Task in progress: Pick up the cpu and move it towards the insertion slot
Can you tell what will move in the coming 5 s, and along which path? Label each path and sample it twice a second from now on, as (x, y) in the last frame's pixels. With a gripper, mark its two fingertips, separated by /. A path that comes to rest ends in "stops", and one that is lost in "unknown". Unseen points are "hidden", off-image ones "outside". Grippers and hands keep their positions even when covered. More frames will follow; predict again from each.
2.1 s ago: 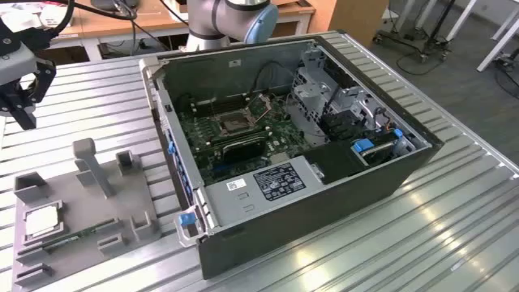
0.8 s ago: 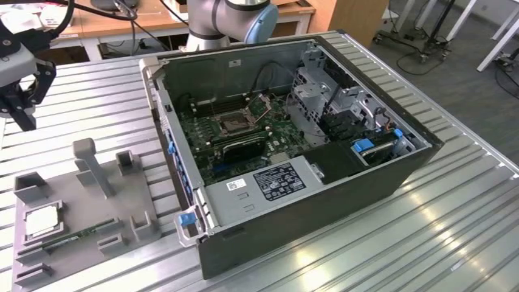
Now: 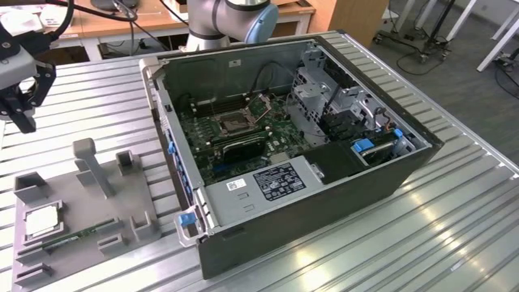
gripper: (85, 171)/(84, 171) (85, 172)/(84, 172) (85, 174)/(85, 174) (85, 175)/(85, 175) (85, 176)/(85, 176) (86, 178)/(85, 178) (86, 179)/(85, 179) (86, 181)/(85, 181) stops

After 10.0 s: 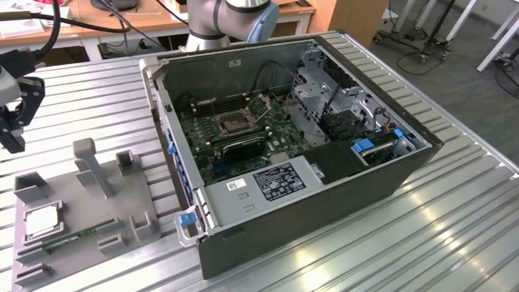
gripper: (78, 191)/(77, 191) (73, 192)/(73, 192) (68, 194)/(67, 194) (62, 195)/(62, 195) (60, 196)/(59, 196) (59, 196)/(58, 196) (55, 198)/(55, 198) (50, 199)/(50, 199) (45, 201)/(45, 201) (41, 202)/(40, 202) (36, 204)/(35, 204)

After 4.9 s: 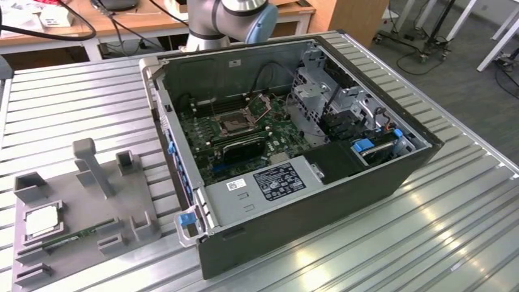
gripper: (37, 204)/(36, 204) (31, 205)/(31, 206) (26, 207)/(25, 208) (22, 209)/(22, 209) (22, 209)/(21, 209) (22, 209)/(22, 209) (25, 209)/(25, 209) (32, 209)/(31, 210) (37, 210)/(36, 210) stops

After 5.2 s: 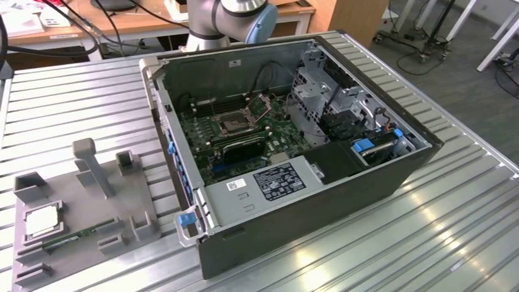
gripper: (40, 213)/(39, 213) (42, 215)/(41, 215) (44, 218)/(44, 218) (48, 219)/(47, 219) (48, 220)/(48, 220) (49, 220)/(48, 220) (49, 220)/(48, 220) stops

